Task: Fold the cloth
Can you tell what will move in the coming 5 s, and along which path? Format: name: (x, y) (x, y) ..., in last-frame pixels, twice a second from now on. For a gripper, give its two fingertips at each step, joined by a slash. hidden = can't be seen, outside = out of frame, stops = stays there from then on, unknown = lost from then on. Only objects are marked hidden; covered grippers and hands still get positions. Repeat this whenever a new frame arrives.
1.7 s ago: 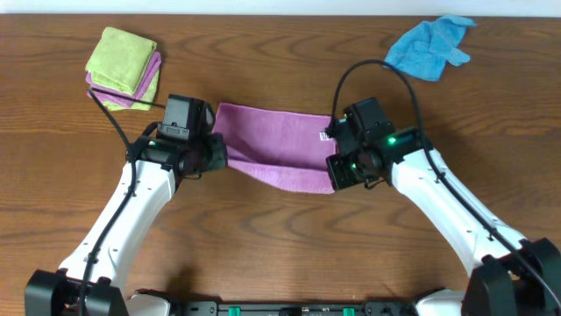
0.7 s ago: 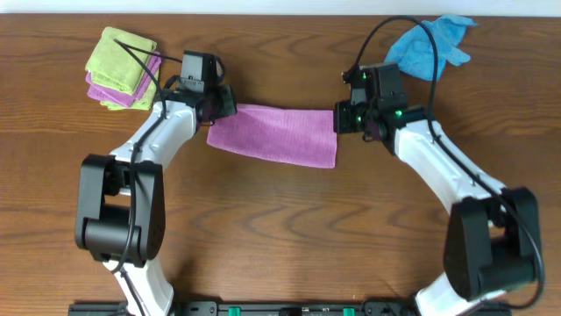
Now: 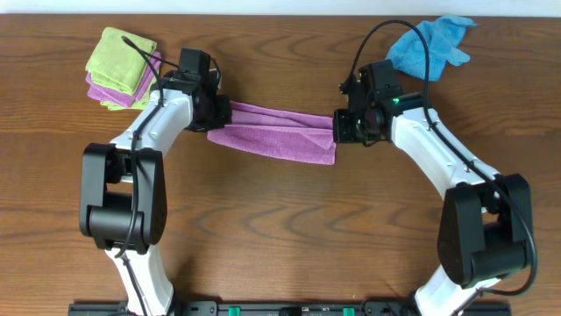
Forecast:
robot's left gripper: (226, 117)/(226, 117) (226, 103)/(226, 103) (227, 97)/(228, 97) (225, 98)/(226, 98) (224, 113)/(225, 113) (223, 121)/(224, 121) (207, 126)/(239, 121) (226, 111)/(226, 111) (242, 103)/(243, 103) (242, 123)/(242, 123) (239, 138)/(240, 138)
robot's right gripper: (335, 132)/(335, 132) (334, 115)/(334, 115) (336, 105)/(336, 105) (329, 120)/(329, 120) (334, 120)/(334, 120) (328, 138)/(328, 138) (316, 152)/(338, 137) (321, 131)/(321, 131) (314, 139)/(314, 139) (314, 151)/(314, 151) (322, 138)/(322, 138)

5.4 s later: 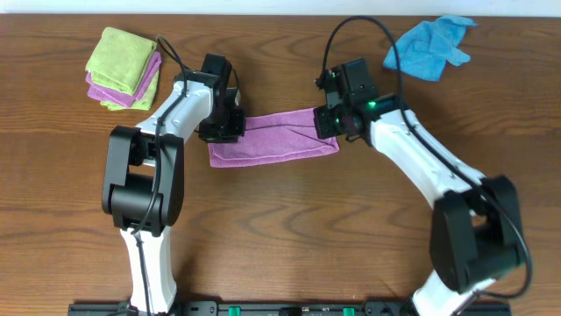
robot's right gripper: (321, 121)/(321, 121) (331, 134)/(351, 134) (319, 144)/(336, 147) (315, 133)/(332, 137) (304, 117)/(321, 120) (321, 133)/(337, 139) (323, 135)/(339, 140) (317, 134)/(333, 139) (310, 108)/(324, 113) (313, 107)/(326, 114) (333, 110)/(350, 120)

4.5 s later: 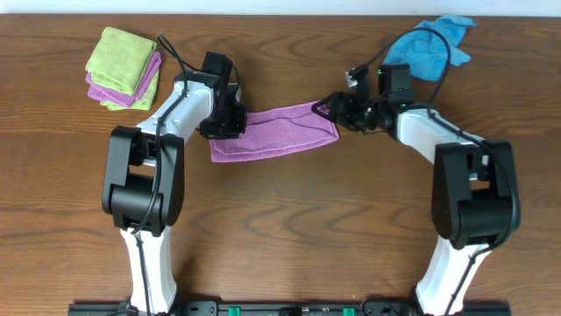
purple cloth: (274, 133) (274, 133) (274, 134) (283, 136) (319, 138) (323, 140) (310, 140) (290, 145) (277, 150) (265, 156) (304, 146)
robot's left gripper: (240, 133)/(240, 133) (240, 133)/(240, 133) (240, 133)/(240, 133) (238, 138)/(238, 138) (220, 105)/(220, 105) (204, 128)/(205, 128) (204, 127)/(205, 127) (205, 126)/(205, 126) (205, 125)/(206, 126) (204, 124)/(205, 124) (214, 114)/(215, 114)
robot's right gripper: (315, 107)/(328, 114) (333, 110)/(350, 121) (309, 122)/(324, 130) (316, 137)/(316, 137) (380, 139)/(380, 139) (341, 136)/(341, 136) (318, 139)/(318, 139) (301, 137)/(301, 137) (294, 142)/(294, 142) (287, 143)/(287, 143) (370, 139)/(370, 139)

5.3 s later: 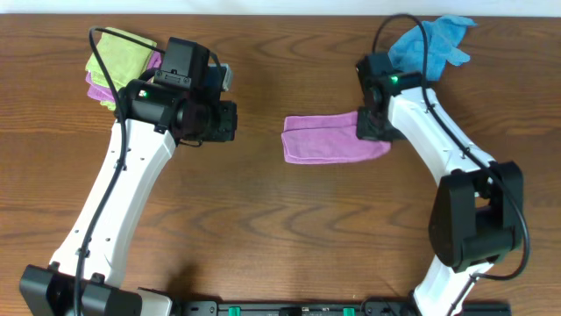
purple cloth: (335, 138) (313, 139) (305, 140) (302, 140) (303, 140) (308, 135) (309, 134) (309, 135) (298, 140) (288, 129) (204, 31)
robot's left gripper: (234, 125)/(235, 125) (238, 123)/(239, 123) (219, 115)/(219, 115) (213, 128)/(213, 128) (208, 118)/(210, 118) (239, 129)/(271, 130) (277, 154)/(299, 152) (279, 158)/(303, 154) (281, 161)/(302, 155) (286, 156)/(287, 155) (208, 48)/(209, 48)
robot's right gripper: (378, 133)/(378, 133) (322, 123)/(322, 123) (315, 132)/(315, 132) (293, 141)/(310, 135) (286, 134)/(288, 133) (327, 104)/(327, 104) (331, 113)/(331, 113) (329, 122)/(329, 122) (315, 128)/(315, 128) (334, 128)/(334, 128) (356, 99)/(356, 99)

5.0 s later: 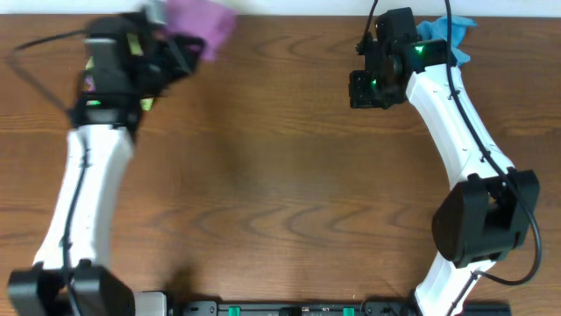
purple cloth: (198, 25) (125, 37) (122, 29) (116, 26) (120, 42) (124, 52) (123, 57) stops
robot's left gripper: (198, 45)/(198, 44) (136, 48)/(137, 48) (130, 28)/(131, 28) (121, 40)/(122, 40) (131, 50)/(131, 50) (128, 70)/(129, 69) (111, 87)/(136, 71) (84, 111)/(108, 86) (46, 121)/(90, 98) (116, 214)/(172, 219) (129, 224)/(182, 232)
robot's right gripper: (356, 99)/(356, 99) (357, 103)/(357, 103) (359, 116)/(359, 116) (356, 115)/(356, 115) (351, 115)/(351, 115) (350, 115)/(350, 115) (348, 116)/(348, 116) (345, 124)/(345, 124) (391, 130)/(391, 130) (437, 223)/(437, 223) (408, 248)/(463, 230)

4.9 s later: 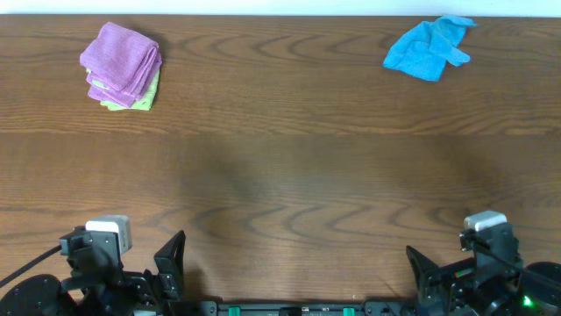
robot's left gripper: (129, 224)/(182, 232) (132, 225)/(185, 235) (139, 201)/(191, 219) (160, 195)/(204, 209) (167, 196)/(208, 210) stops
robot's right gripper: (408, 248)/(463, 230) (408, 248)/(463, 230) (408, 248)/(463, 230) (407, 248)/(462, 231) (407, 248)/(462, 231) (407, 248)/(462, 231) (407, 248)/(462, 231) (419, 223)/(478, 213) (408, 217)/(460, 217) (391, 225)/(436, 225) (390, 224)/(435, 224)

